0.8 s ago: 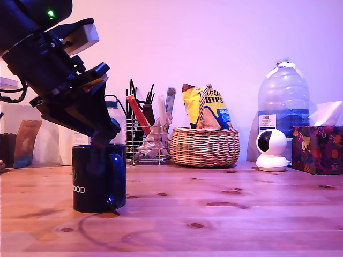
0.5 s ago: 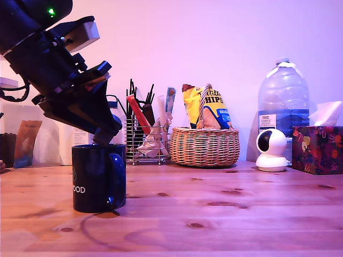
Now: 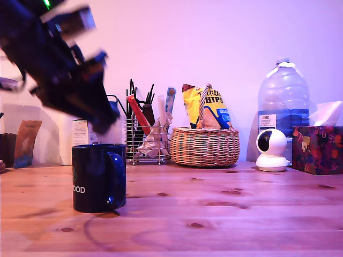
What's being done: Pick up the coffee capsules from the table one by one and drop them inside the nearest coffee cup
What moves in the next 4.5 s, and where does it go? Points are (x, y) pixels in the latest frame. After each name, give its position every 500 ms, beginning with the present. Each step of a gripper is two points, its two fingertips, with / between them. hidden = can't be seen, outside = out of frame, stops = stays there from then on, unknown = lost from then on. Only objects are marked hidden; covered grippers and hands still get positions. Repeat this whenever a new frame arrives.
dark coffee capsule: (105, 119) (83, 114) (83, 118) (89, 123) (97, 128) (100, 131) hidden hidden hidden hidden
gripper: (94, 114)/(104, 112) (80, 118)/(90, 116) (77, 124)/(87, 122) (93, 116)/(103, 114) (99, 137)/(109, 135) (98, 137)/(108, 135) (94, 136)/(115, 133) (87, 90)/(104, 85) (53, 60)/(53, 60) (18, 83)/(19, 83)

